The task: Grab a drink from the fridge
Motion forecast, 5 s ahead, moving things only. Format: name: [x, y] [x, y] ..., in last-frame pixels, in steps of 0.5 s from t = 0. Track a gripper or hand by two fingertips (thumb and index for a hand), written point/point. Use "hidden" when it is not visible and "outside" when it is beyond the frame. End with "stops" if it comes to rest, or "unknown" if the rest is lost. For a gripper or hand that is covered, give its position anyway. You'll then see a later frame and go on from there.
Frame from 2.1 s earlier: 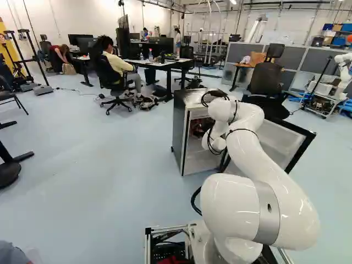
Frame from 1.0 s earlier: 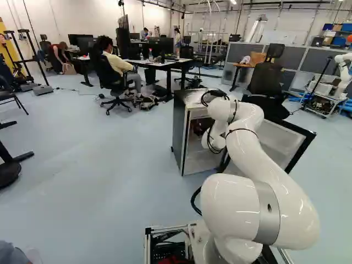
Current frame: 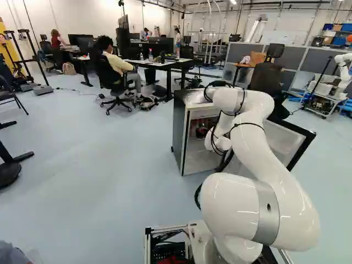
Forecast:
red soda can: [201, 131] [204, 133] [207, 134] [211, 134] [213, 132] [215, 128] [216, 125] [219, 122] [221, 118] [220, 113] [219, 108]
robot's right gripper: [195, 131]/[200, 130] [199, 132]/[204, 131] [202, 133]/[208, 132] [206, 133]/[212, 132] [208, 130]/[215, 129] [209, 126]/[216, 125] [210, 124]/[217, 123] [213, 121]/[220, 120] [217, 116]/[224, 115] [218, 111]/[225, 110] [216, 105]/[224, 104]

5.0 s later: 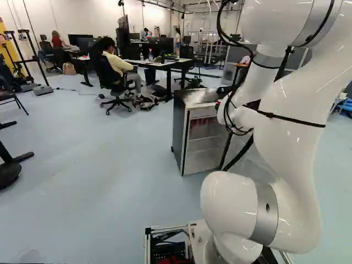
red soda can: [219, 108] [216, 101] [213, 98] hidden hidden hidden hidden hidden hidden hidden [201, 96]
robot's right gripper: [216, 105]/[224, 104] [214, 98]/[221, 98] [209, 97]/[216, 96] [204, 94]/[210, 94] [200, 93]/[206, 93] [197, 92]/[204, 92] [197, 93]/[203, 92] [194, 93]/[207, 93] [193, 94]/[211, 94] [198, 95]/[217, 95] [209, 96]/[229, 98]

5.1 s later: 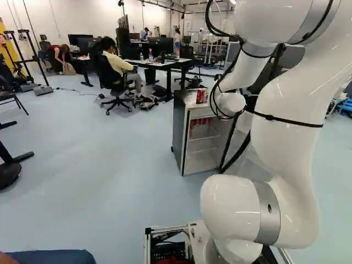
human hand: outside [55, 263]/[72, 263] [51, 263]/[69, 256] [51, 262]/[69, 253] stops
robot's right gripper: [211, 97]/[231, 99] [220, 101]/[241, 105] [227, 104]/[248, 110] [233, 106]/[255, 113] [239, 105]/[261, 113] [245, 106]/[267, 114] [251, 105]/[274, 113] [258, 104]/[280, 113] [263, 105]/[285, 113] [266, 106]/[287, 115] [268, 107]/[289, 116]

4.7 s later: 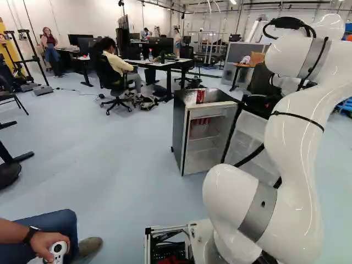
black mini fridge door: [264, 147] [264, 147] [264, 147] [263, 148] [260, 149] [256, 151] [249, 152] [236, 152] [223, 151] [215, 149] [212, 145]
robot's right gripper: [267, 106]/[288, 115] [269, 107]/[290, 116] [268, 111]/[289, 120] [268, 112]/[289, 121] [267, 115]/[288, 125] [263, 118]/[285, 128] [258, 121]/[280, 132] [252, 125]/[274, 136] [246, 127]/[268, 138] [239, 129]/[262, 140] [232, 135]/[254, 145]

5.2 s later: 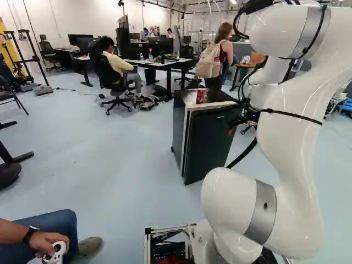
robot's right gripper: [230, 134]/[252, 144] [225, 133]/[247, 141] [219, 130]/[241, 135] [212, 127]/[233, 130] [204, 126]/[225, 127] [198, 124]/[218, 124] [197, 122]/[216, 123] [197, 121]/[216, 121] stops

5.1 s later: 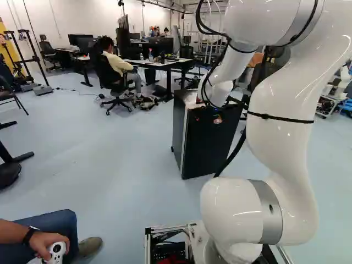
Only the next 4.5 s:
human hand: [49, 260]/[67, 252] [53, 257]/[67, 253] [56, 255]/[68, 253] [57, 254]/[67, 253] [57, 255]/[67, 251] stops
robot's right gripper: [197, 120]/[217, 120] [198, 117]/[219, 118] [197, 107]/[217, 108] [196, 96]/[216, 96] [192, 91]/[211, 91] [190, 90]/[209, 90] [190, 91]/[208, 91] [190, 93]/[208, 93] stops

